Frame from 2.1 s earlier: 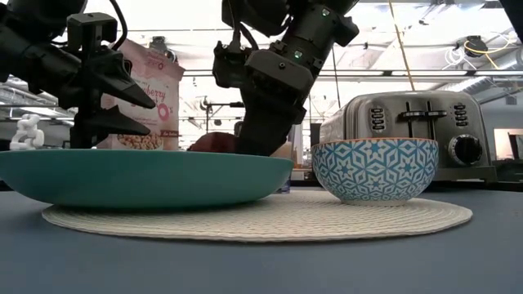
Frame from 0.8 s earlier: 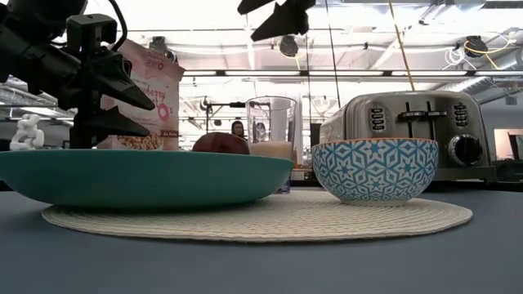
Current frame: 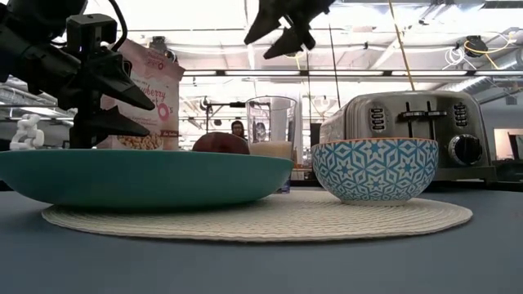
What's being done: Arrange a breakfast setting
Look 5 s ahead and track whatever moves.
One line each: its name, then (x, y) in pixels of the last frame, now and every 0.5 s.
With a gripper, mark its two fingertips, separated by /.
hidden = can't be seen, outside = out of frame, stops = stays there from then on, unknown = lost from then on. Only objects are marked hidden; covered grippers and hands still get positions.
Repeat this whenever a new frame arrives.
robot's right gripper: (245, 47)/(264, 62) (260, 79)/(282, 91) (254, 121)/(277, 128) (247, 142)/(271, 148) (244, 137)/(269, 146) (242, 139)/(266, 148) (244, 139)/(265, 147) (248, 142)/(263, 147) (251, 143)/(262, 147) stops

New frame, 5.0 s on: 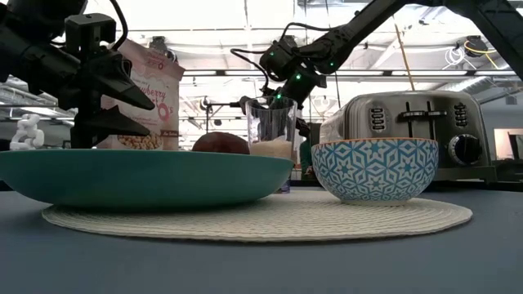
spoon with teal patterned handle: hidden hidden hidden hidden hidden (308, 25) (350, 2) (380, 14) (420, 44) (447, 68) (464, 102)
robot's right gripper: (255, 144)/(258, 145) (256, 144)/(257, 145) (254, 143)/(255, 143) (252, 130)/(253, 131) (264, 74)/(265, 75) outside outside outside (383, 49)/(383, 51) (398, 70)/(398, 72) (411, 99)/(412, 100)

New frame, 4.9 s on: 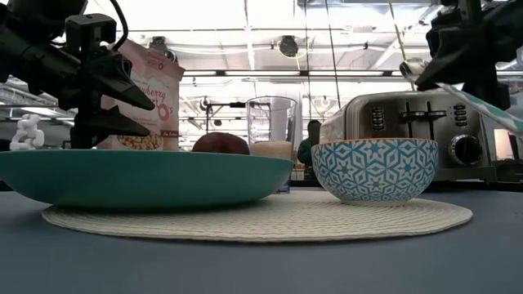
spoon with teal patterned handle: (464, 97) (465, 123) (468, 146) (471, 167) (473, 178) (473, 183) (474, 188) (474, 193) (473, 195) stops
robot's right gripper: (411, 95)/(412, 97) (411, 118)/(412, 119) (416, 148)/(417, 150) (414, 172)/(416, 174) (421, 201)/(423, 202) (425, 211)/(427, 212) (422, 210)/(424, 211) (421, 209)/(425, 212) (416, 206)/(433, 216) (440, 206)/(456, 214) (440, 169)/(454, 177)

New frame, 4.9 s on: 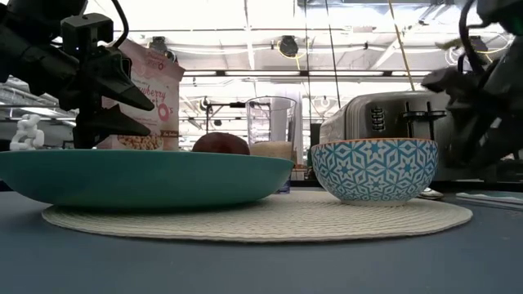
robot's left gripper: (148, 133)/(151, 109) (149, 130)/(152, 106) (167, 88)/(164, 61) (164, 51)/(158, 26) (152, 38)/(150, 34) (143, 39)/(143, 39) (142, 64)/(142, 64) (143, 73)/(143, 73) (131, 75)/(131, 75) (127, 64)/(127, 64) (130, 69)/(129, 69)
robot's right gripper: (443, 179)/(458, 186) (416, 113)/(426, 126) (379, 43)/(381, 58) (392, 11)/(391, 14) outside outside (405, 1)/(405, 1) stops

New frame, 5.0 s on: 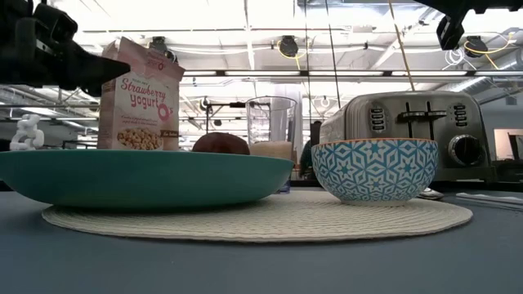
robot's right gripper: (405, 3)/(405, 3) (405, 3)/(405, 3) (395, 3)/(395, 3) (381, 20)/(381, 20) (407, 41)/(407, 41) (407, 61)/(407, 61) (405, 67)/(405, 67) (405, 89)/(405, 89) (404, 94)/(404, 94) stops

